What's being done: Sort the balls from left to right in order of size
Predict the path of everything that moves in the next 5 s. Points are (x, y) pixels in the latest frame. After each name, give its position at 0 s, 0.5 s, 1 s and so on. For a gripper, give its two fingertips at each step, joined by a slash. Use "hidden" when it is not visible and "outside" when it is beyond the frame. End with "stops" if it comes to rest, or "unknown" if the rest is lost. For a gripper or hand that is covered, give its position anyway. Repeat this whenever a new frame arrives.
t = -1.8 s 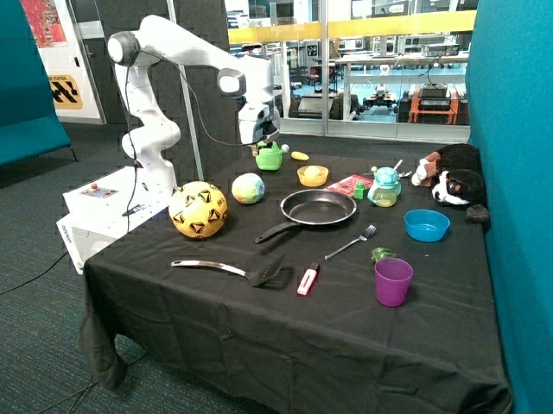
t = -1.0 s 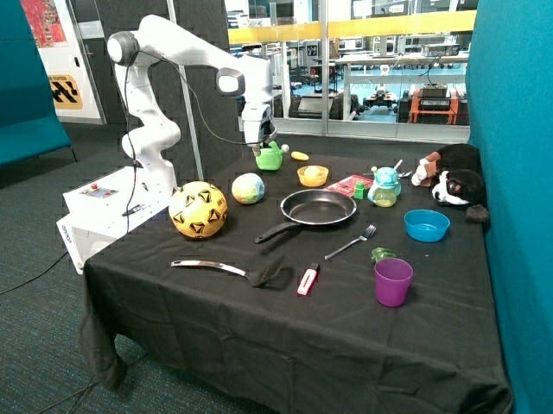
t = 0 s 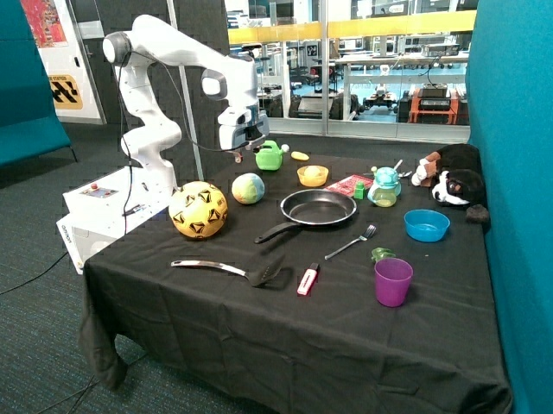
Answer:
gripper: (242, 161)/(256, 154) (226, 164)/(244, 157) (211, 166)/(233, 159) (201, 165)/(224, 158) (186, 170)/(211, 163) (183, 177)/(208, 170) (183, 184)/(208, 176) (185, 187)/(209, 179) (187, 191)/(211, 182) (188, 193)/(212, 185) (196, 193)/(207, 188)

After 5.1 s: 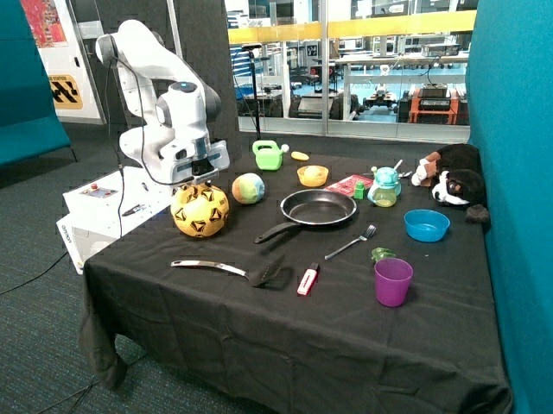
large yellow soccer ball: (200, 210) (200, 210) (200, 209) (206, 207) (211, 201) (214, 193) (221, 185) (230, 176) (239, 167) (247, 159) (253, 153)
gripper: (197, 192)/(205, 189) (198, 193)/(202, 192) (199, 192)/(202, 191) (203, 189)/(206, 188) (207, 183)/(210, 182) (212, 175)/(215, 174) (219, 167)/(221, 166) (229, 158)/(231, 157) (239, 150)/(241, 149) (248, 142)/(249, 141) (255, 137)/(256, 135)

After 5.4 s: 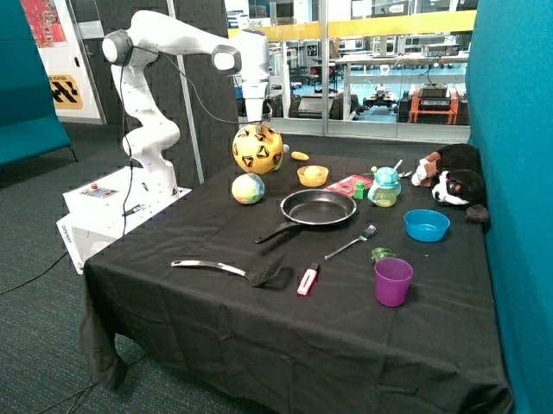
large yellow soccer ball: (257, 148) (260, 145) (260, 143) (259, 145) (260, 149) (260, 153) (262, 157) (262, 161) (262, 162) stops
gripper: (260, 133)/(260, 132) (262, 129)/(262, 129) (263, 128)/(262, 127) (262, 131)/(262, 130) (262, 134)/(262, 134) (263, 138)/(262, 138) (264, 143)/(264, 142) (264, 147)/(264, 146) (264, 149)/(264, 148) stops

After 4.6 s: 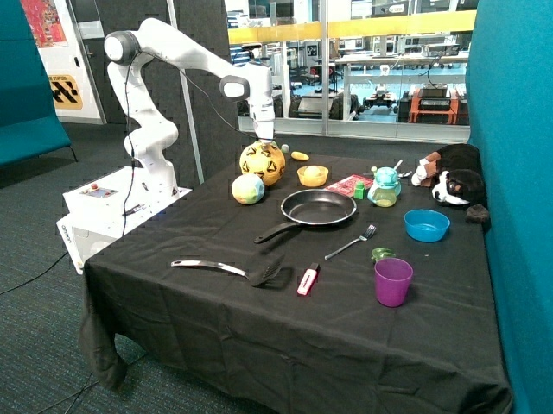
gripper: (265, 150)/(264, 149) (265, 152)/(263, 148) (267, 148)/(264, 144) (272, 145)/(268, 140) (279, 143)/(275, 137) (285, 142)/(281, 137) (290, 143)/(287, 138) (296, 145)/(292, 141) (300, 152)/(296, 146) (302, 159)/(298, 151) (306, 158)/(302, 151)

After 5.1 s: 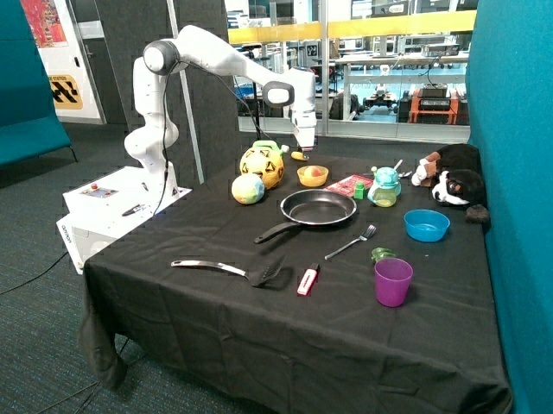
gripper: (306, 159)/(302, 151) (310, 160)/(306, 152) (311, 163)/(307, 155) (310, 166)/(306, 159) (309, 168)/(305, 162) (309, 168)/(306, 162) (310, 169)/(307, 163) (311, 171)/(308, 165) (315, 172)/(310, 165) stops

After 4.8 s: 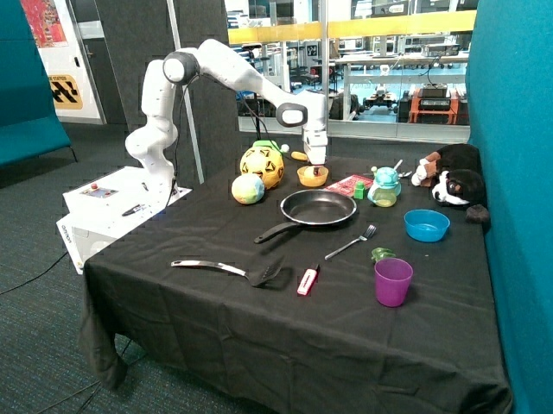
small orange ball: (312, 174) (312, 174) (312, 175) (312, 175) (312, 175) (310, 171) (307, 162) (301, 152) (291, 146) (280, 140) (266, 142)
gripper: (317, 175)/(313, 167) (317, 176)/(313, 169) (317, 178)/(313, 171) (317, 179)/(313, 172) (316, 177)/(314, 174) (314, 173)/(313, 171) (311, 165)/(310, 163) (305, 151)/(304, 149) (296, 140)/(295, 138) (284, 138)/(284, 136) (269, 144)/(269, 141)

